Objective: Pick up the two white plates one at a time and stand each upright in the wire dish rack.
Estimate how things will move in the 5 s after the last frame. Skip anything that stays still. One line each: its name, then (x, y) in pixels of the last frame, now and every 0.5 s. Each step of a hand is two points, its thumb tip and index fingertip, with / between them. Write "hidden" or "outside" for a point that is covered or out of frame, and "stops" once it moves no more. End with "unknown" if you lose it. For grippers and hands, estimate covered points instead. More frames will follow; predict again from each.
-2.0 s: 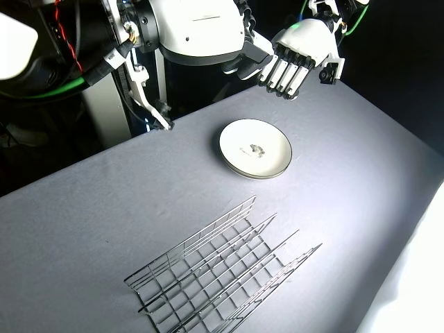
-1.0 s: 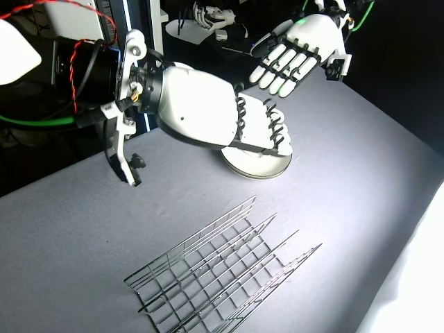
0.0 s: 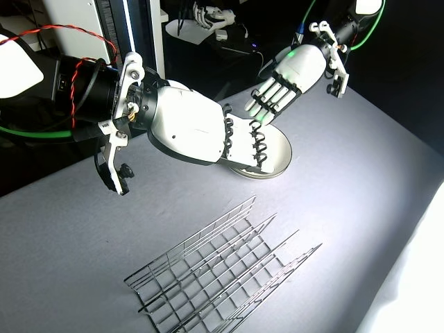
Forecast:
white plate with dark rim: (255, 148) (255, 148) (255, 148) (255, 148) (255, 148) (255, 148) (250, 150) (239, 155) (234, 158) (237, 156) (247, 152)
left robot hand: (205, 126)/(266, 133) (201, 135)/(263, 133) (198, 135)/(256, 130) (195, 139)/(249, 130) (191, 143)/(247, 132) (190, 146)/(247, 133) (187, 146)/(252, 129) (184, 171)/(251, 130) (183, 173)/(248, 132) stops
right robot hand: (261, 76)/(247, 110) (263, 94)/(248, 128) (268, 99)/(255, 135) (271, 101)/(260, 135) (271, 101)/(260, 135) (266, 101)/(250, 137) (254, 107)/(241, 141) (243, 112)/(231, 148) (240, 112)/(227, 148) (242, 111)/(228, 148) (246, 110)/(234, 148)

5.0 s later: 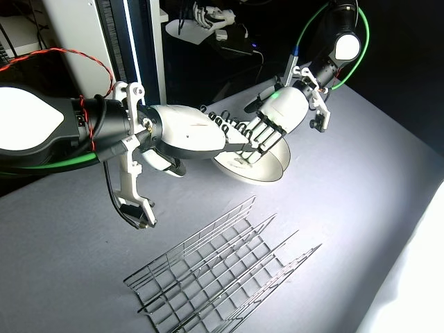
white plate with dark rim: (247, 152) (247, 152) (248, 153) (248, 153) (248, 153) (249, 153) (249, 152) (252, 149) (259, 146) (267, 140) (286, 125)
left robot hand: (182, 173)/(248, 133) (190, 177)/(248, 139) (199, 183)/(250, 145) (209, 188)/(255, 150) (219, 189)/(258, 152) (231, 186)/(259, 150) (233, 181)/(259, 149) (241, 167)/(262, 144) (249, 155)/(269, 137) (257, 138)/(278, 126) (274, 117)/(297, 107)
right robot hand: (246, 110)/(234, 148) (246, 110)/(234, 148) (246, 110)/(234, 148) (246, 110)/(234, 148) (247, 110)/(235, 148) (248, 110)/(236, 148) (250, 110)/(241, 146) (268, 99)/(268, 136) (287, 84)/(292, 123) (300, 76)/(312, 115) (309, 76)/(329, 114)

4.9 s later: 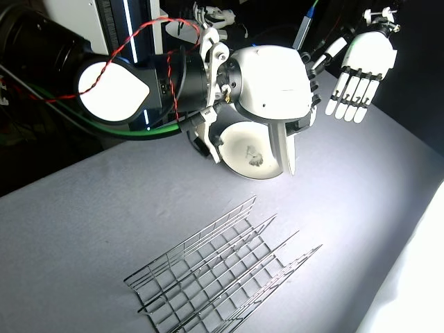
white plate with dark rim: (281, 126) (305, 119) (312, 132) (291, 168) (271, 204) (248, 244) (222, 277) (204, 291) (198, 293) stops
white plate with dark rim: (255, 151) (255, 151) (255, 151) (255, 151) (255, 151) (255, 151) (255, 151) (255, 151) hidden hidden (264, 140)
left robot hand: (269, 119)/(292, 109) (291, 108)/(318, 99) (293, 114)/(330, 105) (273, 148)/(312, 145) (253, 182)/(295, 186) (229, 221)/(271, 232) (201, 255)/(239, 273) (178, 263)/(226, 290) (190, 233)/(254, 251) (222, 182)/(302, 181) (200, 162)/(287, 134)
right robot hand: (308, 76)/(328, 114) (313, 76)/(332, 115) (309, 78)/(325, 117) (296, 79)/(308, 118) (283, 80)/(290, 120) (273, 83)/(277, 122) (266, 85)/(268, 124) (260, 87)/(261, 126) (258, 89)/(258, 128) (257, 91)/(258, 129) (254, 92)/(257, 129)

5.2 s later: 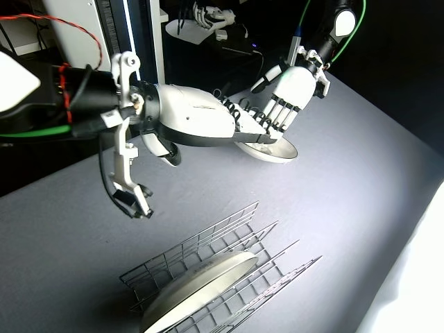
white plate with dark rim: (264, 140) (264, 139) (264, 139) (264, 139) (264, 139) (263, 138) (261, 136) (257, 138) (253, 133) (281, 130) (282, 146)
left robot hand: (177, 162)/(264, 121) (213, 162)/(264, 117) (220, 163)/(261, 124) (228, 164)/(261, 129) (237, 164)/(265, 131) (246, 164)/(270, 133) (247, 154)/(268, 132) (245, 148)/(265, 130) (241, 128)/(265, 117) (263, 116)/(296, 106) (263, 127)/(302, 121)
right robot hand: (253, 92)/(257, 129) (252, 91)/(257, 128) (252, 91)/(257, 128) (252, 91)/(257, 128) (252, 91)/(257, 128) (252, 91)/(257, 128) (255, 89)/(262, 124) (263, 85)/(273, 120) (290, 89)/(307, 129) (295, 85)/(311, 125) (294, 85)/(311, 124)

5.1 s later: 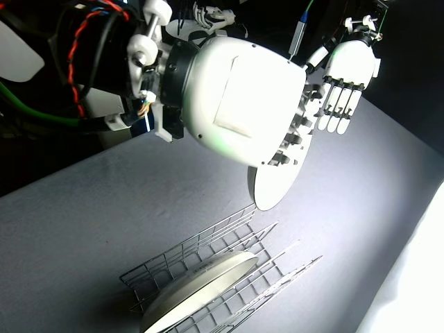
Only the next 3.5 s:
white plate with dark rim: (281, 151) (263, 187) (247, 214) (239, 222) (231, 231) stops
left robot hand: (262, 130)/(302, 125) (243, 166)/(286, 166) (228, 193)/(271, 200) (219, 200)/(281, 209) (210, 207)/(291, 218) (206, 170)/(284, 177) (203, 121)/(274, 123) (201, 92)/(268, 92)
right robot hand: (293, 85)/(311, 124) (293, 85)/(310, 125) (289, 85)/(305, 124) (289, 85)/(304, 124) (289, 85)/(304, 124) (287, 81)/(299, 120) (284, 77)/(294, 116) (282, 74)/(291, 113)

